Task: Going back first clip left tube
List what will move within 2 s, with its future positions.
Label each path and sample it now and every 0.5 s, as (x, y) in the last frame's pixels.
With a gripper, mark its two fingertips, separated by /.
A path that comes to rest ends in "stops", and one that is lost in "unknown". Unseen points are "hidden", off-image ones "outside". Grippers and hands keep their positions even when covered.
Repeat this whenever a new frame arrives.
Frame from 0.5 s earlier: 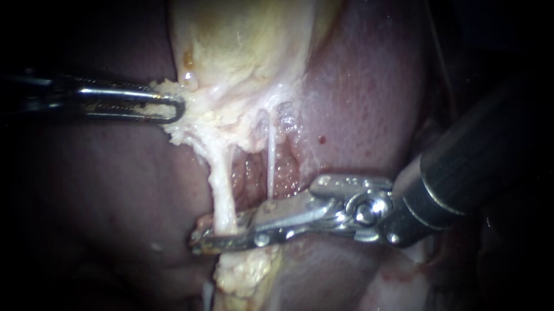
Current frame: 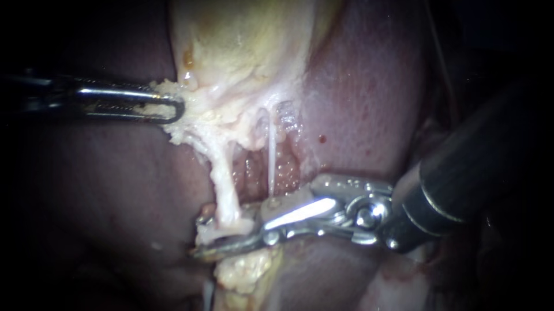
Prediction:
white surgical clip: (225, 231) (222, 230) (229, 213) stops
right gripper: (193, 255)/(202, 211) (190, 258)/(200, 210) (205, 232)/(210, 190) (260, 233)/(260, 186) (319, 207)/(319, 157)

